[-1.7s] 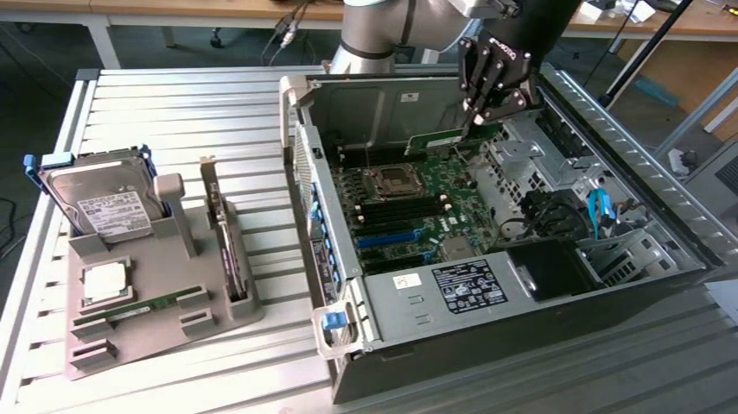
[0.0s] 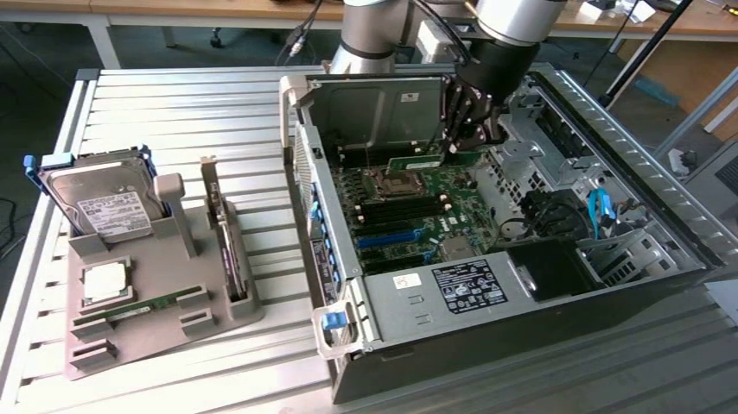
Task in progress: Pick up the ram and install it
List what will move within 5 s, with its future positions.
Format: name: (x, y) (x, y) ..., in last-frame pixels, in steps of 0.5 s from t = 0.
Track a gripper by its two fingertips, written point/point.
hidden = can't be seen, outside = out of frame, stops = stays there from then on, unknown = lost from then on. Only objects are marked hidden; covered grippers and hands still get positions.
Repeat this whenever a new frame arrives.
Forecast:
green RAM stick: (432, 161) (428, 166) (424, 170) (420, 175) (416, 180) (413, 186) (410, 192) (408, 196) (407, 200) stops
gripper: (449, 149)/(450, 150) (443, 151)/(444, 153) (438, 154)/(439, 156) (434, 160)/(434, 162) (431, 166)/(432, 168) (429, 171)/(430, 173) (427, 179)/(427, 181) (424, 183)/(425, 184) (422, 187)/(423, 188) stops

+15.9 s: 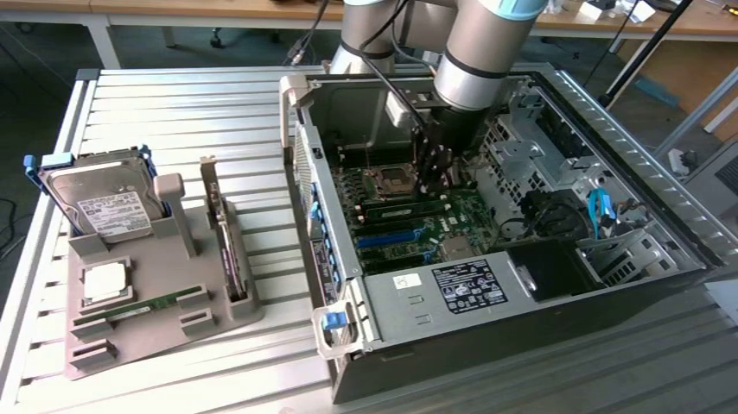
gripper: (424, 189)/(424, 189) (427, 185)/(427, 185) (434, 184)/(434, 184) (440, 183)/(440, 183) (444, 182)/(444, 183) (450, 182)/(450, 182) (452, 182)/(452, 182) (452, 183)/(452, 183) (450, 187)/(450, 187) stops

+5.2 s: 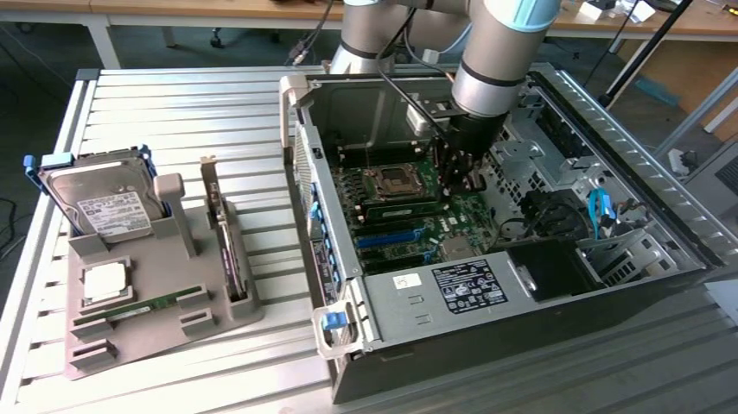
gripper: (448, 191)/(448, 192) (452, 185)/(452, 185) (436, 188)/(437, 188) (418, 191)/(419, 192) (405, 195)/(406, 195) (405, 197)/(405, 197) (404, 199)/(404, 199) (404, 200)/(404, 201) (403, 201)/(403, 202) (404, 201)/(404, 201) (406, 192)/(407, 192)

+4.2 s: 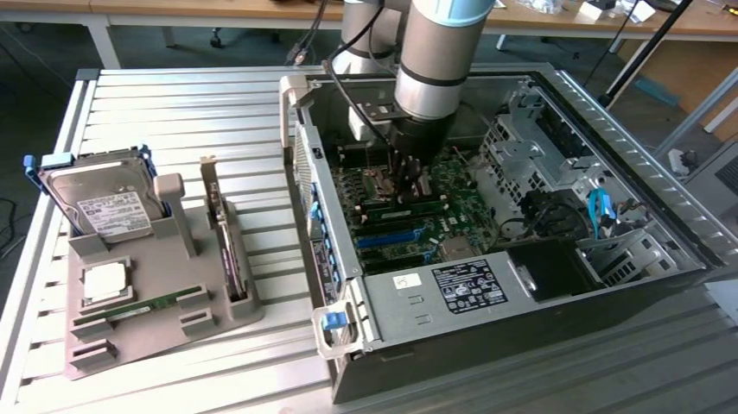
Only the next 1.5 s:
gripper: (403, 202)/(403, 202) (405, 198)/(405, 198) (408, 187)/(408, 187) (411, 179)/(411, 179)

